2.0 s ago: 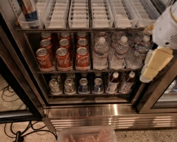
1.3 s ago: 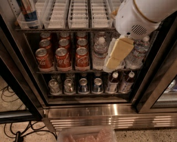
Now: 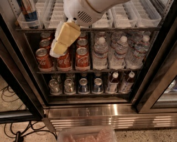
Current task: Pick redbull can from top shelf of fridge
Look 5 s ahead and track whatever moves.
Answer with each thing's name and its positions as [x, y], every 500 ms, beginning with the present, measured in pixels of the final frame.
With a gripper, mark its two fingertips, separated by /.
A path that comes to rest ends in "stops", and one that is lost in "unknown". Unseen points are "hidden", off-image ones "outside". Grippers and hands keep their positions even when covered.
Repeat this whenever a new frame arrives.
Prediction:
robot gripper: [53, 55]/[67, 6] [50, 55]/[64, 5] [37, 54]/[54, 5] [22, 51]/[41, 4] [15, 45]/[36, 4] [10, 38]/[34, 3] [9, 32]/[33, 2] [10, 28]/[33, 2] [13, 26]/[35, 2] [16, 25]/[36, 1] [17, 25]/[37, 2]

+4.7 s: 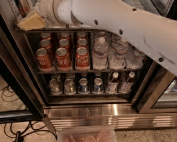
blue and silver Red Bull can: [28, 13] [28, 13] [28, 13] [28, 13] [28, 13] [27, 12] [24, 9] [21, 5] [22, 10] [26, 19] [28, 24]
robot gripper: [17, 24]/[37, 1] [17, 25]/[37, 2] [17, 26]/[36, 2] [17, 24]/[34, 3] [18, 22]/[32, 3] [17, 21]/[28, 4] [14, 16]/[25, 3] [9, 7]/[22, 1] [10, 12]/[24, 1] [15, 27]/[30, 6] [19, 36]/[33, 12]

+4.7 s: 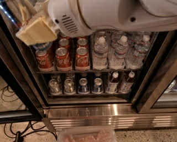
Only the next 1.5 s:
robot gripper: [17, 35]/[32, 12] [19, 37]/[34, 13] stops

